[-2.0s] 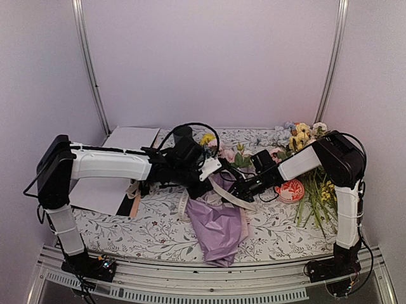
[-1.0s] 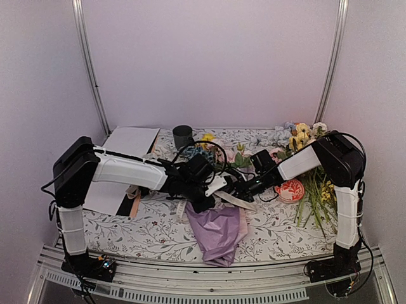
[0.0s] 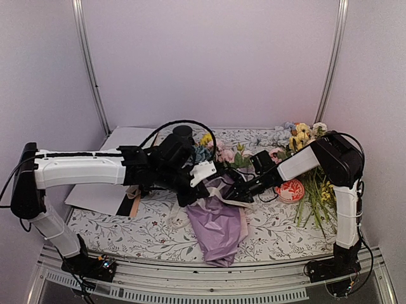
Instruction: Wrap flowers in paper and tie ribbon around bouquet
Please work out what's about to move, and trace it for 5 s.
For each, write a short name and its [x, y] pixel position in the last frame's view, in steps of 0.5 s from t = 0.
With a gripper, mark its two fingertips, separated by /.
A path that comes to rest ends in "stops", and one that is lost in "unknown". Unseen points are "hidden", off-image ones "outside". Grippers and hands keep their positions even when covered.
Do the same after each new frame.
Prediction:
purple and pink wrapping paper: [217, 220] [217, 220] [216, 220] [215, 216] [217, 217] [220, 217] [228, 214] [235, 212] [238, 215] stops
cream printed ribbon: [209, 203] [212, 212] [215, 219] [220, 211] [218, 213] [218, 213] [223, 211] [227, 208] [230, 206] stops
robot's left gripper: [208, 196]/[208, 196] [222, 203]/[222, 203] [252, 196]/[252, 196] [246, 158]/[246, 158] [207, 183]/[207, 183] [207, 198]/[207, 198] [203, 199]/[203, 199] [205, 200]/[205, 200] [222, 179]/[222, 179] [226, 181]/[226, 181] [223, 183]/[226, 191]
robot's right gripper: [223, 201]/[225, 204] [223, 201]/[225, 204] [223, 201]/[225, 204] [222, 200]/[225, 203] [222, 200]/[225, 203] [225, 197]/[229, 199] [232, 195]/[238, 197] [236, 197]/[242, 197] [237, 197]/[244, 198] [241, 200]/[249, 200] [241, 199]/[250, 199]

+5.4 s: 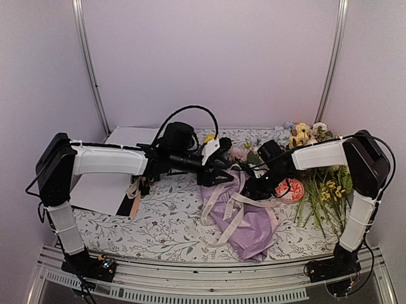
purple and pink wrapping paper: [240, 216] [240, 212] [241, 207] [242, 209] [243, 213] [243, 213] [244, 212] [243, 210] [242, 209] [240, 202] [238, 196]
cream printed ribbon: [232, 206] [232, 203] [233, 199] [237, 204] [241, 210] [241, 211] [239, 209] [236, 208] [235, 209] [232, 213] [234, 208]
blue, pink and yellow flower bunch: [226, 155] [228, 154] [229, 152] [227, 154] [224, 155] [221, 156] [219, 157] [216, 158] [214, 159] [218, 156] [222, 152]
robot's left gripper: [230, 166]/[232, 178] [225, 172]/[228, 182] [220, 159]/[220, 159] [219, 155]/[220, 156] [217, 166]/[219, 170] [216, 175]/[218, 178] [217, 175]/[218, 178] [197, 160]/[203, 168] [176, 190]/[185, 196] [195, 185]/[205, 189] [200, 165]/[210, 168]
robot's right gripper: [241, 199]/[250, 199] [241, 199]/[249, 199] [240, 199]/[248, 200] [238, 200]/[245, 202] [238, 198]/[246, 200] [246, 191]/[254, 192] [248, 183]/[257, 184] [246, 181]/[254, 182] [245, 184]/[256, 184] [239, 199]/[247, 200] [223, 187]/[230, 189]

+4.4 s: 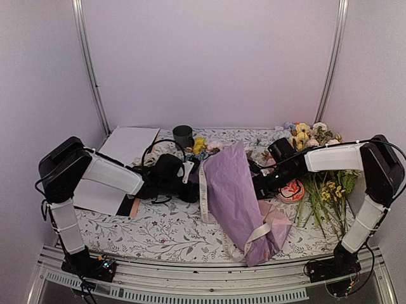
purple and pink wrapping paper: [240, 203] [238, 196] [238, 195] [241, 200] [223, 207] [228, 210] [240, 208] [232, 208] [226, 209] stops
cream printed ribbon: [232, 214] [234, 209] [234, 203] [230, 195] [257, 243] [253, 250] [251, 250] [245, 250] [241, 250] stops
blue, pink and yellow flower bunch: [217, 157] [222, 152] [224, 151] [221, 156] [225, 156] stops
robot's left gripper: [193, 188]/[203, 192] [202, 166]/[211, 169] [188, 165]/[199, 168] [152, 152]/[168, 157] [193, 159]/[206, 170] [209, 202]/[219, 220] [230, 231]/[235, 249] [224, 228]/[224, 228] [206, 220]/[206, 220] [203, 221]/[203, 221] [200, 213]/[208, 219]
robot's right gripper: [242, 198]/[250, 199] [224, 186]/[231, 188] [221, 183]/[229, 185] [243, 174]/[251, 174] [239, 212]/[247, 211] [264, 210]/[274, 210] [254, 204]/[264, 204] [253, 206]/[262, 206] [251, 212]/[260, 213] [238, 222]/[244, 221] [254, 234]/[262, 233]

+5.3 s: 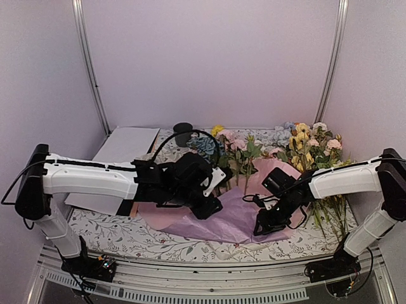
purple and pink wrapping paper: [226, 208] [227, 208] [228, 207] [229, 207] [230, 208] [231, 208] [224, 209] [215, 210] [205, 210] stops
cream printed ribbon: [239, 250] [238, 250] [237, 251] [238, 251] [238, 250] [238, 250] [243, 248] [248, 245] [254, 243] stops
robot's left gripper: [211, 198]/[220, 208] [203, 228]/[208, 233] [201, 230]/[206, 234] [186, 232]/[192, 237] [232, 205]/[238, 212] [232, 211]/[238, 218] [232, 211]/[238, 218] [232, 211]/[238, 218] [232, 210]/[238, 216] [223, 197]/[231, 203] [178, 190]/[188, 192]
robot's right gripper: [255, 233]/[263, 232] [255, 229]/[263, 227] [244, 240]/[250, 239] [260, 240]/[266, 240] [261, 238]/[267, 237] [278, 198]/[293, 201] [294, 203]/[313, 216] [298, 198]/[298, 198] [247, 181]/[247, 181] [230, 193]/[230, 193] [227, 195]/[227, 196]

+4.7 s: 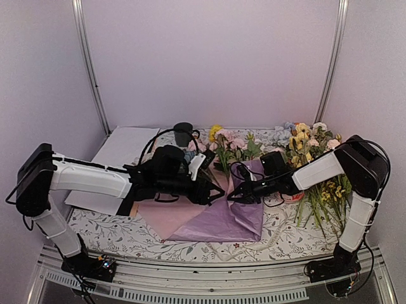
purple and pink wrapping paper: [207, 210] [205, 209] [204, 209] [204, 209] [204, 207] [204, 208] [205, 207] [205, 205] [206, 201] [210, 200] [212, 199]
robot's left gripper: [214, 187]/[223, 193] [189, 185]/[199, 186] [202, 183]/[211, 185] [202, 183]/[211, 184] [179, 159]/[192, 160] [186, 183]/[202, 184] [188, 183]/[202, 184] [189, 180]/[201, 181] [173, 175]/[188, 177] [146, 222]/[167, 214] [174, 209]/[189, 198]
robot's right gripper: [229, 198]/[229, 198] [227, 197]/[228, 197] [212, 182]/[213, 182] [206, 201]/[207, 201] [205, 202]/[206, 202] [199, 199]/[205, 202] [201, 201]/[205, 203] [206, 191]/[209, 193] [213, 208]/[214, 208] stops

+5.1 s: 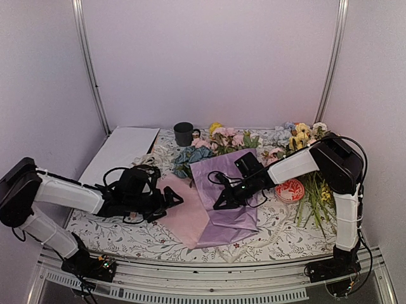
purple and pink wrapping paper: [212, 199] [212, 199] [217, 199] [226, 198] [234, 195] [241, 194] [245, 193] [244, 192] [241, 190] [235, 188] [239, 190]
cream printed ribbon: [254, 243] [254, 243] [254, 243] [249, 242] [245, 241] stops
blue, pink and yellow flower bunch: [216, 148] [216, 148] [217, 148] [221, 146] [225, 144] [228, 145] [230, 145] [230, 145] [229, 143] stops
robot's left gripper: [166, 212]/[182, 200] [149, 206]/[168, 196] [174, 204]/[185, 198] [199, 182]/[199, 182] [228, 172]/[228, 172] [233, 179]/[233, 179] [223, 182]/[223, 182] [224, 184]/[224, 184] [226, 176]/[226, 176] [235, 169]/[235, 169] [231, 182]/[231, 182]
robot's right gripper: [216, 208]/[216, 208] [217, 208]/[218, 208] [217, 208]/[218, 208] [218, 209]/[218, 209] [221, 207]/[221, 207] [231, 206]/[231, 207] [238, 205]/[239, 205] [243, 192]/[244, 193] [240, 208]/[241, 208] [232, 207]/[232, 207] [244, 189]/[246, 190]

